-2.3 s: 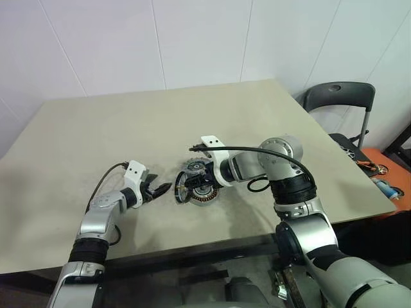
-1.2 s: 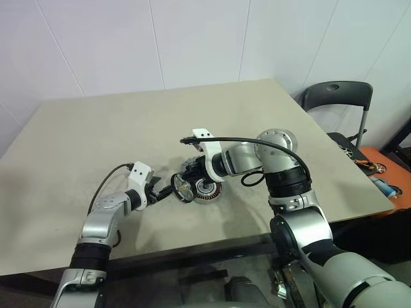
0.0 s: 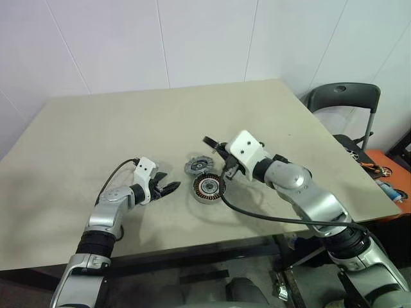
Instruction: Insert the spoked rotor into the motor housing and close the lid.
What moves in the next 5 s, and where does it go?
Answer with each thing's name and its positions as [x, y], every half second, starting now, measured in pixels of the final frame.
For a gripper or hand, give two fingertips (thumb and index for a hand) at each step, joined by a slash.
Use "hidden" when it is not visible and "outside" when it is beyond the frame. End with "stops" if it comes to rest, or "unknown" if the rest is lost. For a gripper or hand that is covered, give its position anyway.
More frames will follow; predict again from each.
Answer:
spoked rotor: [215, 145] [211, 164] [205, 179] [209, 179] [208, 180] [210, 182] [209, 180] [207, 182] stops
right gripper: [215, 146]/[218, 150] [214, 167]/[215, 174] [209, 186]/[210, 193] [213, 186]/[213, 193] [213, 187]/[213, 194] [213, 189]/[213, 196] [213, 188]/[213, 195] [211, 190]/[211, 196] stops

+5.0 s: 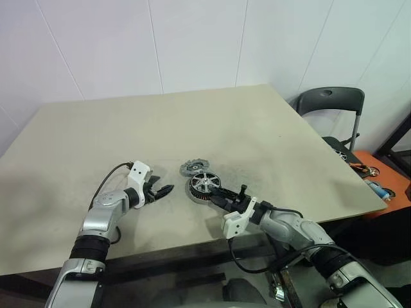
left gripper: [161, 177]/[174, 185] [161, 177]/[174, 185] [162, 177]/[175, 185] [164, 176]/[178, 184] [164, 175]/[177, 184] [163, 176]/[176, 184] [164, 176]/[177, 184] [170, 170]/[182, 179] [175, 160]/[185, 172] [179, 162]/[190, 174] [178, 165]/[189, 176]
right gripper: [209, 188]/[209, 197] [212, 180]/[212, 194] [221, 166]/[219, 179] [206, 151]/[203, 155] [206, 180]/[203, 182] [202, 180]/[199, 183] [204, 175]/[202, 177] [209, 161]/[207, 166] [225, 181]/[225, 191] [225, 168]/[234, 182] [220, 178]/[231, 191]

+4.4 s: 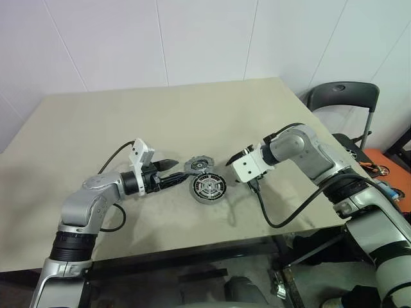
spoked rotor: [209, 187] [208, 186] [206, 185] [202, 186] [202, 188] [207, 192] [213, 196] [201, 186] [198, 173] stops
round motor housing: [209, 189] [208, 188] [206, 188] [201, 188] [201, 190] [207, 194] [212, 199] [201, 188] [198, 176] stops
gray ribbed motor lid: [199, 165] [198, 165] [197, 165] [192, 166] [195, 167] [207, 170] [220, 173] [220, 174] [225, 169] [226, 170] [229, 172]
left gripper: [179, 162]/[190, 174] [178, 164]/[190, 176] [178, 165]/[189, 177] [178, 167]/[190, 178] [180, 167]/[192, 179] [183, 168]/[194, 180] [185, 170]/[197, 181] [183, 174]/[197, 185] stops
right gripper: [225, 166]/[235, 180] [221, 176]/[232, 189] [218, 183]/[228, 194] [214, 184]/[224, 195] [211, 185]/[221, 198] [212, 185]/[222, 204] [212, 184]/[222, 209] [198, 180]/[201, 201] [195, 175]/[193, 185] [192, 178]/[191, 184] [196, 176]/[194, 184]

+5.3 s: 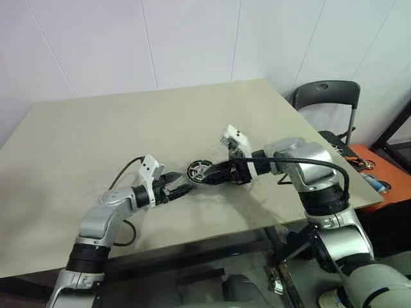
spoked rotor: [201, 171] [205, 171] [202, 172] [199, 172] [195, 172] [190, 172] [185, 171] [188, 171] [191, 171] [193, 170] [190, 168]
round motor housing: [201, 174] [205, 174] [202, 174] [199, 174] [195, 174] [190, 174] [186, 173] [189, 174] [192, 174] [193, 173] [190, 171]
gray ribbed motor lid: [231, 172] [234, 172] [231, 172] [229, 171] [223, 168] [217, 163] [211, 157] [217, 166] [222, 169] [223, 167] [214, 157]
right gripper: [204, 173]/[201, 182] [235, 170]/[234, 173] [240, 172]/[238, 175] [244, 174]/[243, 177] [236, 173]/[234, 176] [224, 171]/[222, 175] [211, 170]/[209, 174] [215, 182]/[212, 185] [217, 185]/[214, 187] [217, 182]/[215, 184] [212, 168]/[210, 174]
human hand: outside outside outside [408, 182]/[403, 182] [405, 181]/[400, 183] [403, 181]/[398, 183] [401, 180]/[397, 184] [400, 181]/[396, 184] [399, 181]/[395, 184] [393, 177]/[389, 180] [379, 169]/[375, 172]

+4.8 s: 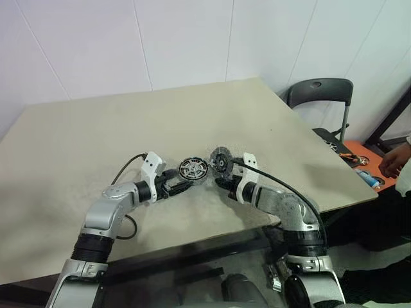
spoked rotor: [193, 169] [185, 167] hidden hidden hidden hidden hidden hidden [187, 175] stops
round motor housing: [193, 171] [186, 169] [178, 165] [170, 162] [163, 158] [167, 162] [165, 162] [172, 166] [187, 178] stops
gray ribbed motor lid: [221, 162] [203, 148] [187, 150] [175, 156] [163, 162] [167, 166] [164, 166] hidden [184, 162] [176, 161] [172, 160]
left gripper: [180, 171]/[193, 183] [182, 172]/[193, 183] [180, 173]/[193, 183] [179, 175]/[192, 185] [177, 177]/[191, 186] [177, 176]/[189, 185] [159, 167]/[170, 179] [127, 158]/[137, 173] [141, 157]/[152, 171] [143, 157]/[153, 171] [146, 159]/[156, 173]
right gripper: [217, 178]/[215, 181] [205, 154]/[203, 163] [196, 151]/[195, 161] [192, 148]/[192, 159] [187, 146]/[188, 158] [210, 162]/[208, 172] [210, 161]/[206, 165] [208, 151]/[200, 160] [219, 151]/[209, 159] [218, 156]/[210, 166] [214, 159]/[209, 171]
human hand: [389, 172]/[385, 176] [365, 166]/[360, 167] [353, 161]/[347, 160] [349, 158]/[343, 157] [345, 155]/[338, 153] [342, 113]/[325, 114] [191, 143]/[168, 138] [189, 168]/[159, 157] [196, 157]/[177, 157] [195, 159]/[192, 163] [199, 157]/[207, 164]

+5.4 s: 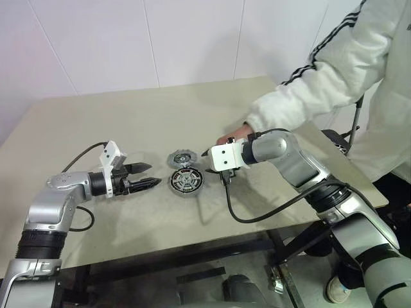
spoked rotor: [187, 180] [186, 180] [184, 179] [182, 177] [185, 177] [207, 182] [196, 181] [189, 179] [191, 177] [193, 176] [196, 175]
round motor housing: [187, 182] [186, 182] [184, 181] [181, 180] [182, 180] [205, 185] [195, 183] [189, 180] [191, 179] [193, 179] [195, 178]
gray ribbed motor lid: [182, 159] [184, 159] [186, 157] [188, 155] [192, 155] [210, 166] [216, 172] [221, 176] [222, 175] [223, 175] [226, 174]
left gripper: [152, 166]/[162, 180] [150, 165]/[160, 178] [152, 169]/[162, 183] [153, 173]/[164, 187] [155, 176]/[166, 190] [160, 175]/[171, 187] [164, 178]/[175, 191] [166, 180]/[177, 194] [167, 178]/[177, 191] [168, 177]/[179, 191] [171, 176]/[181, 190]
right gripper: [201, 155]/[205, 170] [196, 167]/[204, 181] [195, 172]/[202, 185] [193, 177]/[199, 188] [194, 181]/[200, 192] [207, 176]/[219, 194] [193, 178]/[201, 194] [186, 177]/[190, 191] [190, 174]/[191, 185] [218, 162]/[216, 170] [255, 171]/[254, 175]
human hand: [217, 143]/[222, 149] [351, 127]/[346, 128] outside outside outside outside outside outside outside outside outside

